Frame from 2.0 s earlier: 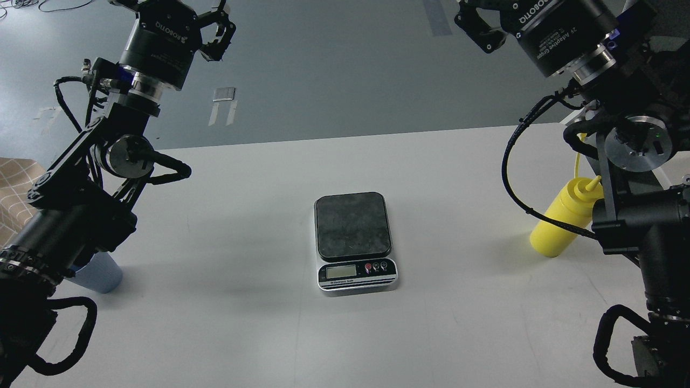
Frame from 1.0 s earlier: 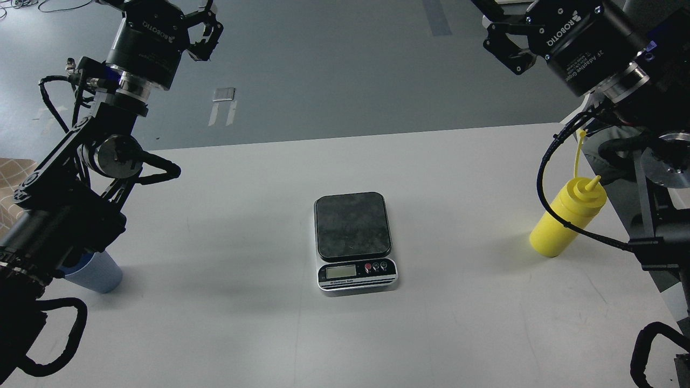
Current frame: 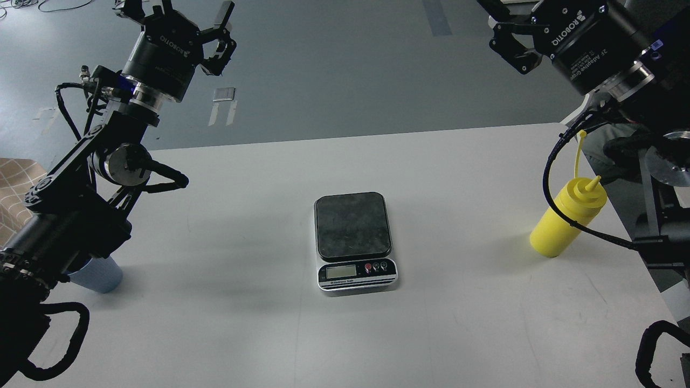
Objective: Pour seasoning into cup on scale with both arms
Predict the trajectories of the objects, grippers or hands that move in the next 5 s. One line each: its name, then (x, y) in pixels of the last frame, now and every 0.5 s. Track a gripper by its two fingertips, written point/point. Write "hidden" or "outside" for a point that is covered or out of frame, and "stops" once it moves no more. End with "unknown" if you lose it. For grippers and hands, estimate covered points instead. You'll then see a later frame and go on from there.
robot's left gripper: outside/(226, 1) outside/(234, 19) outside/(227, 15) outside/(234, 22) (130, 72)/(104, 79) (64, 164)/(23, 162) (61, 214)/(19, 215) (64, 221)/(21, 222) (61, 240)/(18, 242) (71, 247)/(30, 248) (77, 251)/(36, 254)
robot's right gripper: outside outside outside outside/(494, 13) outside/(498, 16) outside/(500, 30) outside/(502, 34) outside/(503, 39) outside/(503, 42) outside/(503, 45) outside/(506, 50)

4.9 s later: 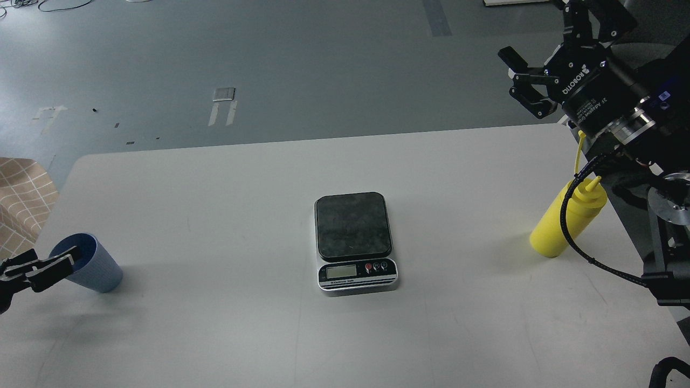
blue ribbed cup: (86, 263) (86, 263) (86, 263) (86, 263) (87, 262) (106, 226) (204, 199) (281, 192) (319, 194) (326, 202) (339, 206)
robot's left gripper: (77, 251)/(37, 254) (73, 245)/(36, 248) (71, 244)/(52, 245) (69, 247)/(57, 248) (69, 251)/(69, 251) (80, 222)/(80, 222) (194, 181)/(193, 181) (282, 175)/(282, 175) (319, 173)/(318, 172) (323, 187)/(322, 185) (337, 188)/(336, 186)
robot's right gripper: outside/(506, 48) outside/(505, 55) (545, 4)/(506, 62) (542, 12)/(503, 69) (541, 15)/(502, 71) (537, 23)/(499, 79) (536, 29)/(497, 83) (547, 25)/(507, 79) (557, 30)/(516, 84) (571, 29)/(527, 83) (573, 31)/(528, 84)

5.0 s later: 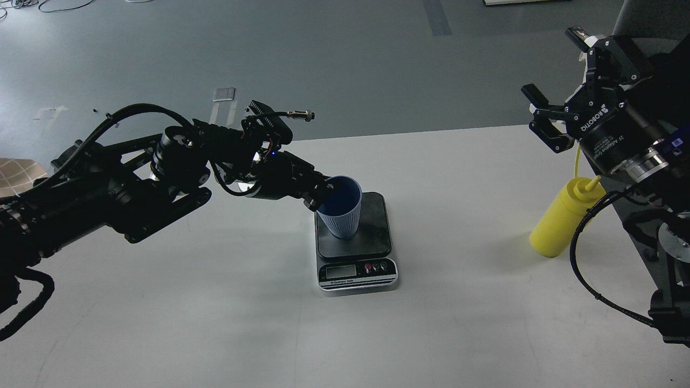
robot's left gripper: (337, 188)/(336, 186) (350, 190)/(344, 183) (361, 199)/(343, 179) (363, 192)/(338, 171) (357, 66)/(329, 74) outside outside/(312, 14) outside/(291, 15) outside/(285, 15) outside/(288, 31) outside/(288, 28)
robot's right gripper: (574, 31)/(529, 84) (579, 37)/(534, 89) (579, 36)/(534, 88) (582, 42)/(537, 94) (583, 42)/(538, 93) (586, 35)/(540, 88) (598, 6)/(546, 62) outside/(540, 57) outside/(534, 45) outside/(576, 5) outside/(572, 4)

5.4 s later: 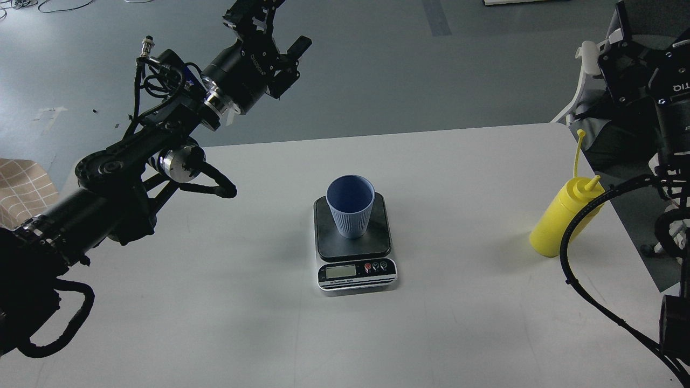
yellow squeeze bottle: (568, 217) (568, 217) (568, 217) (568, 217) (568, 217) (568, 215) (569, 210) (569, 205) (570, 203) (577, 203) (559, 198)
robot's left gripper: outside/(305, 36) (286, 4)/(303, 51) (287, 18)/(303, 64) (290, 23)/(306, 67) (292, 25)/(307, 69) (290, 22)/(305, 67) (295, 22)/(311, 67) (294, 23)/(310, 67) (296, 33)/(309, 77) (290, 31)/(303, 75) (288, 34)/(300, 77)
robot's right gripper: outside outside/(640, 101) (682, 145)/(605, 158) (642, 179)/(577, 190) (643, 200)/(581, 208) (623, 224)/(567, 231) (609, 211)/(555, 219) (596, 186)/(544, 196) (592, 180)/(541, 192) (584, 184)/(558, 189) (560, 189)/(560, 189)

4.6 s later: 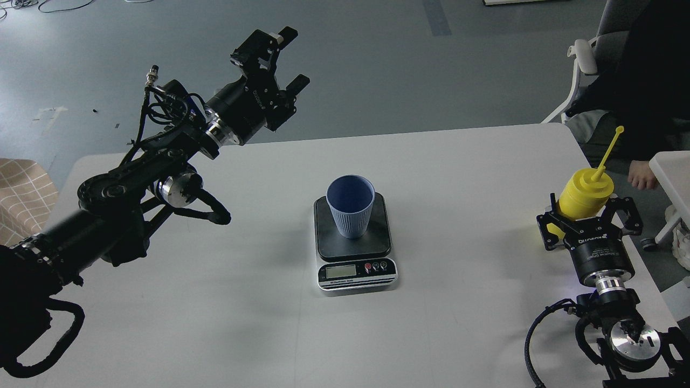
yellow squeeze bottle: (580, 203) (550, 196) (489, 133) (425, 75) (425, 69) (455, 52) (487, 41) (543, 119) (581, 173) (578, 202) (584, 217)
robot's left gripper: (291, 32)/(304, 76) (282, 32)/(294, 75) (264, 13)/(280, 58) outside/(246, 31) outside/(229, 23) outside/(237, 27) outside/(242, 37) (228, 9)/(245, 55) (222, 11)/(239, 56) (207, 5)/(225, 52) (208, 5)/(226, 53)
robot's right gripper: (575, 187)/(575, 187) (546, 177)/(546, 177) (530, 80)/(530, 80) (396, 77)/(396, 77) (353, 103)/(353, 103) (404, 42)/(404, 42) (478, 18)/(478, 18) (540, 107)/(540, 107) (580, 152)/(580, 152) (569, 191)/(569, 191) (604, 211)/(551, 218)

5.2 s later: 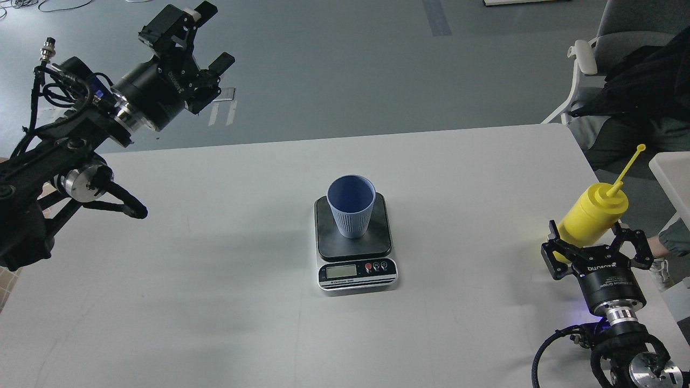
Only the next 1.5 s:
robot's left gripper: (210, 7)/(228, 54) (220, 10)/(238, 57) (213, 1)/(233, 49) outside
robot's right gripper: (610, 216)/(556, 223) (634, 233)/(573, 242) outside/(689, 159) outside

